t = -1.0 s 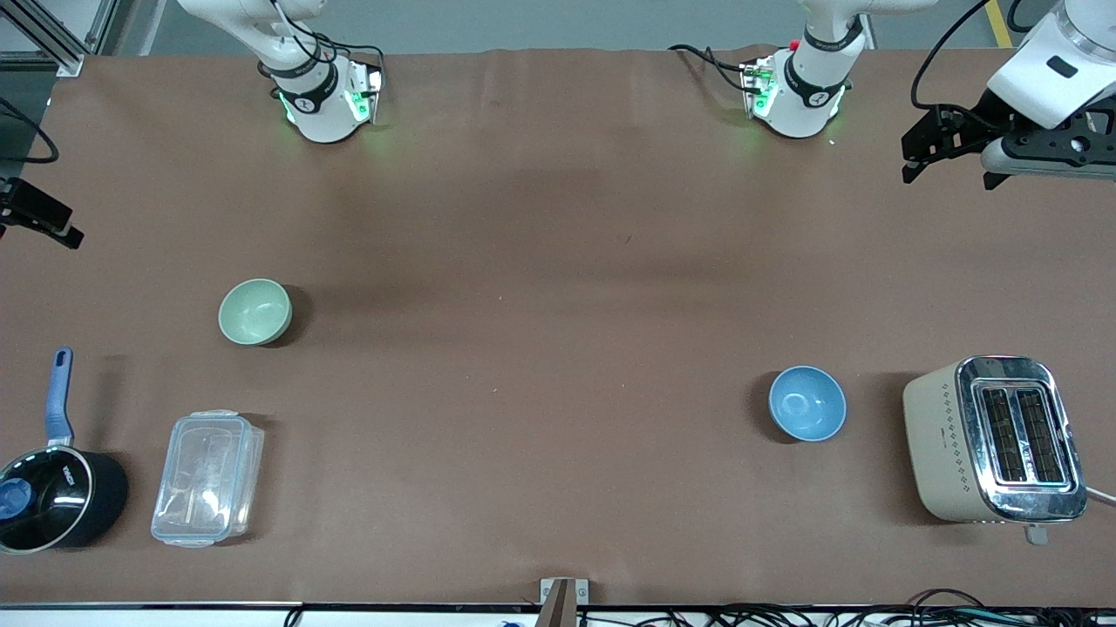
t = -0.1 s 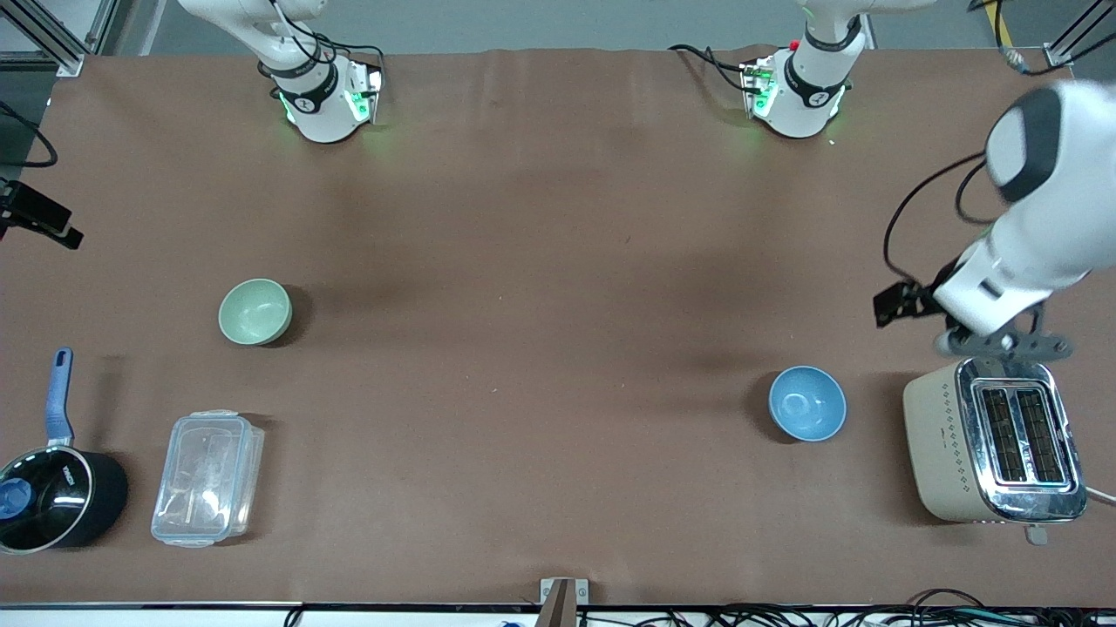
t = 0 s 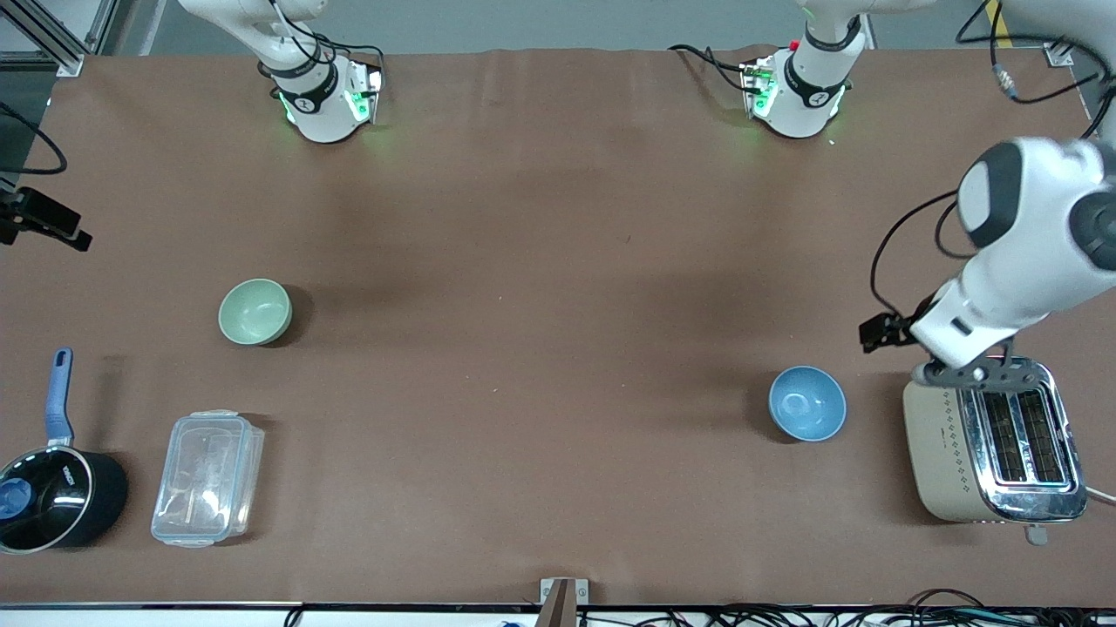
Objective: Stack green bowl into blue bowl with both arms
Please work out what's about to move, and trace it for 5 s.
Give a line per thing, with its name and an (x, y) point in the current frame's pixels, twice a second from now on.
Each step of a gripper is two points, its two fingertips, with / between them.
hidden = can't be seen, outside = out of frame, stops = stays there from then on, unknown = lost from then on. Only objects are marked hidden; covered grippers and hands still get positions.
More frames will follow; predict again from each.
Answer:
green bowl: (255, 312) (255, 312) (255, 312) (255, 312) (255, 312) (251, 315) (251, 317) (251, 317) (337, 330) (442, 333) (516, 313)
blue bowl: (807, 402) (807, 402) (807, 402) (801, 405) (695, 383) (585, 330) (535, 307) stops
robot's left gripper: (867, 349)/(928, 353) (840, 399)/(891, 400) (832, 406)/(859, 406) (839, 409)/(841, 409) (731, 386)/(734, 386) (601, 319)/(603, 319) (563, 302)/(565, 301) (561, 332)/(592, 326) (690, 370)/(749, 355) (819, 302)/(892, 299) (886, 228)/(962, 232)
robot's right gripper: (19, 239)/(87, 245) (98, 274)/(153, 278) (167, 293)/(213, 298) (195, 305)/(236, 309) (205, 316)/(240, 320) (223, 320)/(232, 321) (224, 316)/(228, 317) (227, 316)/(230, 316) (304, 329)/(307, 329) (417, 334)/(420, 335) (491, 309)/(494, 309)

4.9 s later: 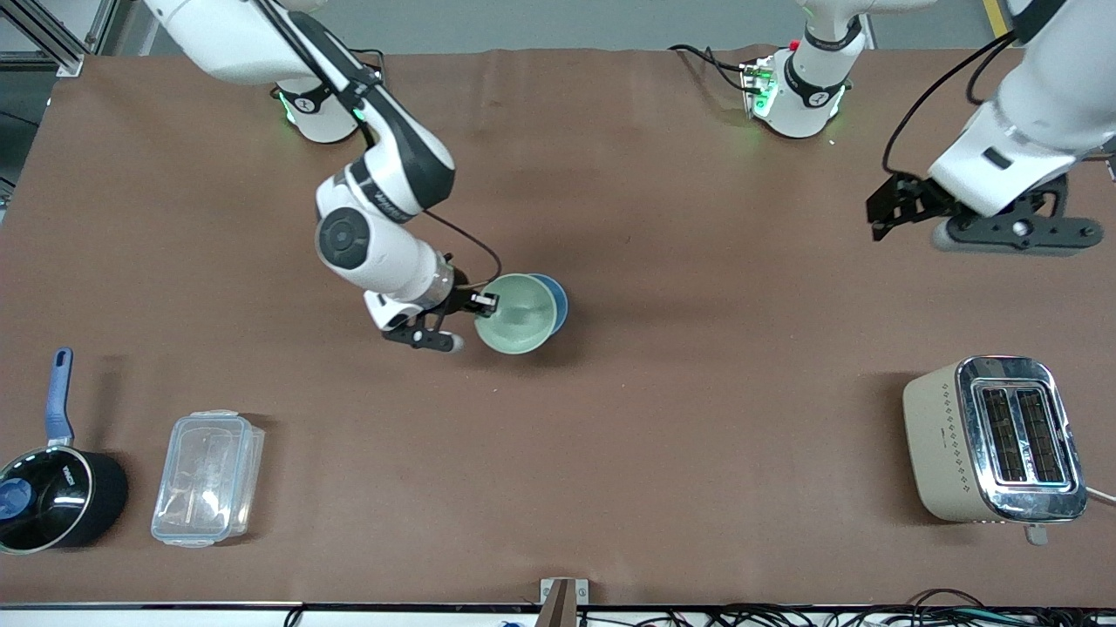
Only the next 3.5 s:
robot's left gripper: (878, 235)/(955, 238) (897, 210)/(973, 216) (895, 209)/(970, 216) (897, 212)/(973, 219) (897, 216)/(974, 224) (897, 217)/(974, 224) (893, 220)/(969, 228) (889, 222)/(966, 231)
robot's right gripper: (484, 310)/(488, 311) (494, 305)/(498, 305) (498, 300)/(501, 300) (502, 304)/(505, 304) (496, 304)/(512, 305) (461, 312)/(481, 314) (332, 329)/(361, 336) (163, 285)/(221, 301)

